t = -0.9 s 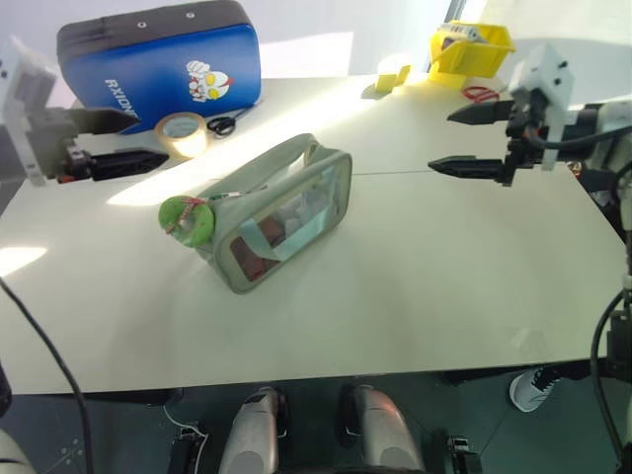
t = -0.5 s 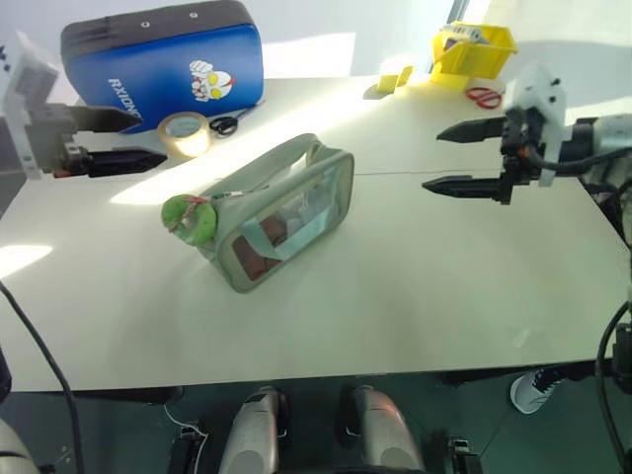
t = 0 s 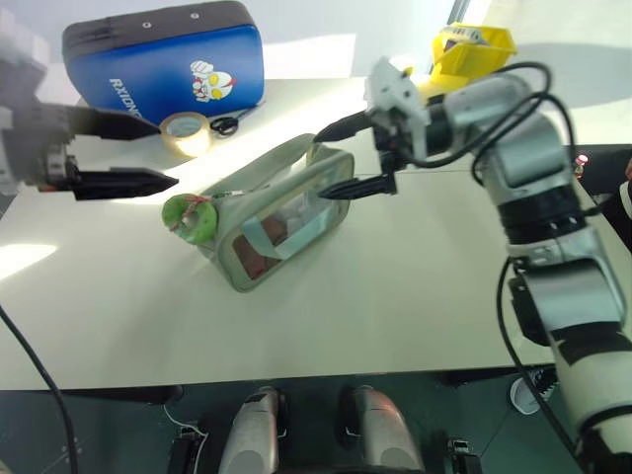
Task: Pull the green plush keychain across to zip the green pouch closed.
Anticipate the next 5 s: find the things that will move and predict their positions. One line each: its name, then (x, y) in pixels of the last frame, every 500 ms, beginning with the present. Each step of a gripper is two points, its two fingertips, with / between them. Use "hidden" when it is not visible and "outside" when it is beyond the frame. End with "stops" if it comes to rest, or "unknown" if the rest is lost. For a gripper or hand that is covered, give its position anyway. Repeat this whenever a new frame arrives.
green pouch with clear window: (274, 210) (277, 196) (290, 147) (279, 179) (280, 174) (281, 169) (286, 167) stops
green plush keychain: (188, 220) (193, 195) (212, 106) (197, 144) (202, 136) (206, 127) (214, 121) (217, 122) (220, 117) (232, 98) (278, 118)
left gripper: (161, 130)/(180, 181) (150, 123)/(173, 173) (138, 109)/(165, 157) (149, 114)/(176, 161) (136, 110)/(165, 155) (124, 106)/(155, 149) (120, 94)/(155, 125) (186, 114)/(205, 126) (216, 120)/(224, 125) (226, 94)/(227, 101) (254, 118)/(274, 135)
right gripper: (312, 140)/(317, 195) (296, 161)/(299, 194) (310, 133)/(308, 141) (298, 159)/(295, 169) (318, 149)/(311, 173) (337, 138)/(328, 178) (342, 148)/(336, 175) (338, 159)/(335, 171) stops

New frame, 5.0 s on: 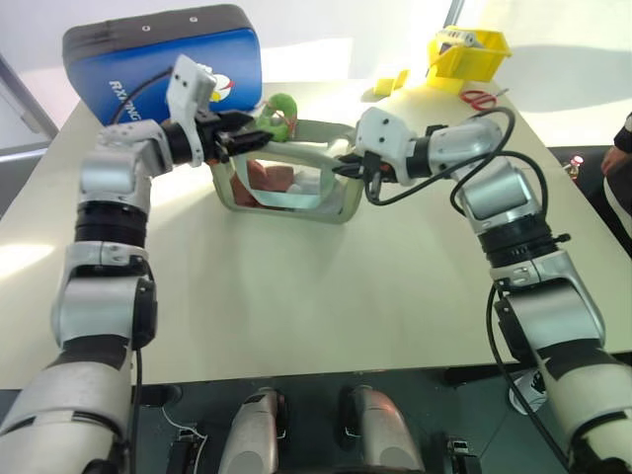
green pouch with clear window: (286, 169) (290, 169) (292, 171) (294, 172) (297, 171) (300, 171) (303, 172) (304, 172) (307, 173) (309, 174) (312, 173)
green plush keychain: (278, 118) (281, 117) (281, 118) (282, 119) (284, 120) (288, 120) (294, 121) (300, 114) (329, 140) (358, 166) (378, 196)
left gripper: (254, 118)/(274, 135) (208, 141)/(226, 159) (221, 151)/(230, 161) (231, 156)/(235, 161) (235, 156)/(238, 160) (238, 156)/(243, 161) (241, 156)/(245, 161) (241, 156)/(245, 161) (244, 157)/(248, 162) (247, 157)/(252, 162) (249, 158)/(254, 163)
right gripper: (336, 159)/(332, 170) (339, 158)/(335, 169) (340, 144)/(333, 169) (325, 103)/(311, 130) (296, 91)/(282, 110) (284, 111)/(275, 122) (291, 114)/(286, 121) (302, 108)/(306, 115) (330, 131)/(333, 143) (359, 155)/(360, 171) (395, 163)/(381, 184)

